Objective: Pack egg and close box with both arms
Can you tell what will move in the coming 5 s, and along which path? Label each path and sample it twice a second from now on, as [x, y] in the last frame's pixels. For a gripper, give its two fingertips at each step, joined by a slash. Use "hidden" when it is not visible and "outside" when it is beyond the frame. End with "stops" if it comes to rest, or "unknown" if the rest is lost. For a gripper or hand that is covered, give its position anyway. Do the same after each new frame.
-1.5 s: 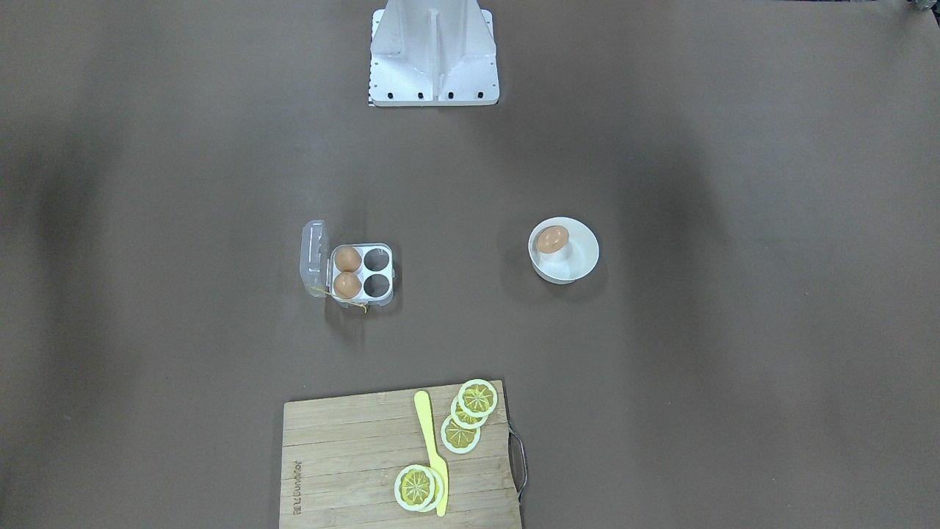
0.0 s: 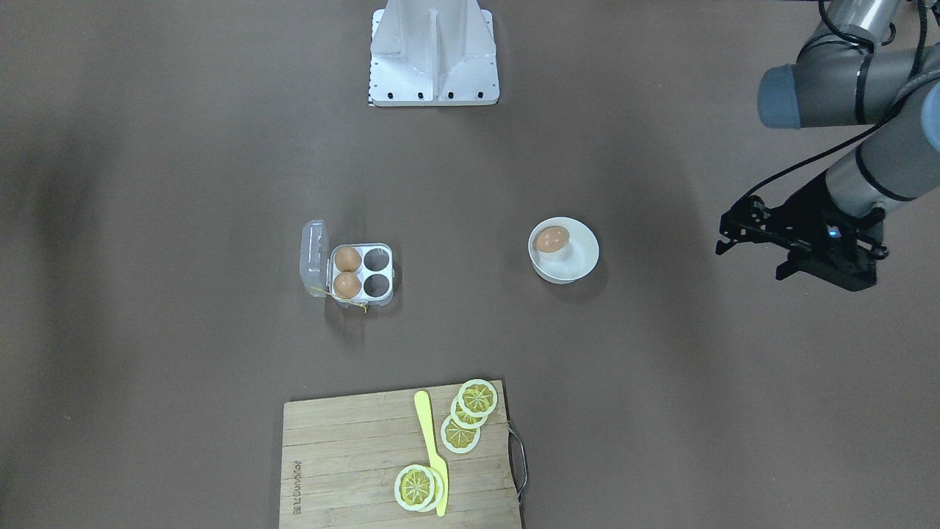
robot's left gripper: [778, 274]/[723, 251] [675, 256]/[628, 232] [617, 242]/[575, 225] [586, 257]/[550, 244] [579, 257]/[546, 244] [577, 254]/[545, 242] [570, 250]/[540, 238] [565, 246]/[540, 236] [564, 246]/[540, 237] [564, 247]/[541, 237] [572, 253]/[549, 243]

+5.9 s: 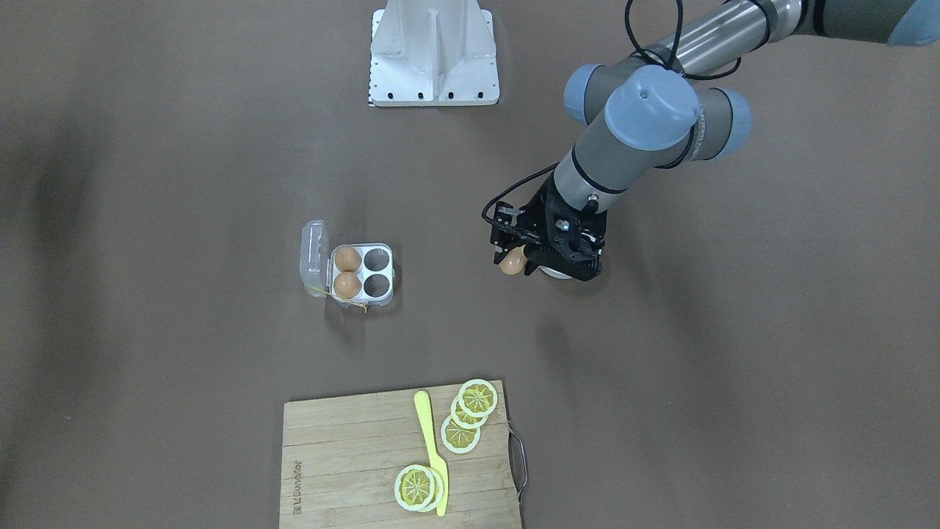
brown egg: [513, 260] [463, 278] [418, 265] [373, 252] stops
robot's left gripper: [524, 270]/[498, 260] [469, 301]/[441, 292] [405, 280]/[378, 271] [380, 263]/[354, 254] [379, 262]/[353, 253] [392, 261]/[344, 244] [398, 262]/[349, 244] [449, 258]/[403, 240] [557, 266]/[510, 244] [667, 251]/[615, 230] [770, 254]/[715, 231]

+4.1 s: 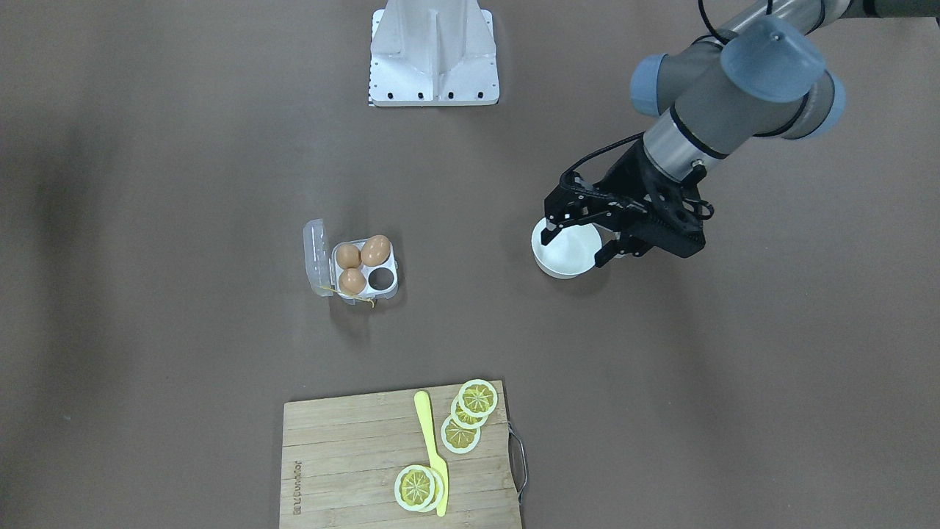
robot's left gripper: [589, 262]/[540, 241] [702, 252]/[649, 230] [783, 254]/[728, 232] [836, 255]/[782, 233] [880, 255]/[827, 235] [903, 248]/[850, 226] [904, 246]/[852, 224] [904, 244]/[853, 223] [905, 245]/[854, 225] [903, 244]/[853, 225] [928, 247]/[881, 231]
robot's right gripper: outside outside [18, 220]/outside [128, 220]/[59, 252] [193, 238]/[160, 259] [244, 285]/[219, 304] [293, 265]/[271, 286] [330, 241]/[307, 265] [324, 232]/[283, 272] [202, 256]/[141, 294] [50, 257]/outside

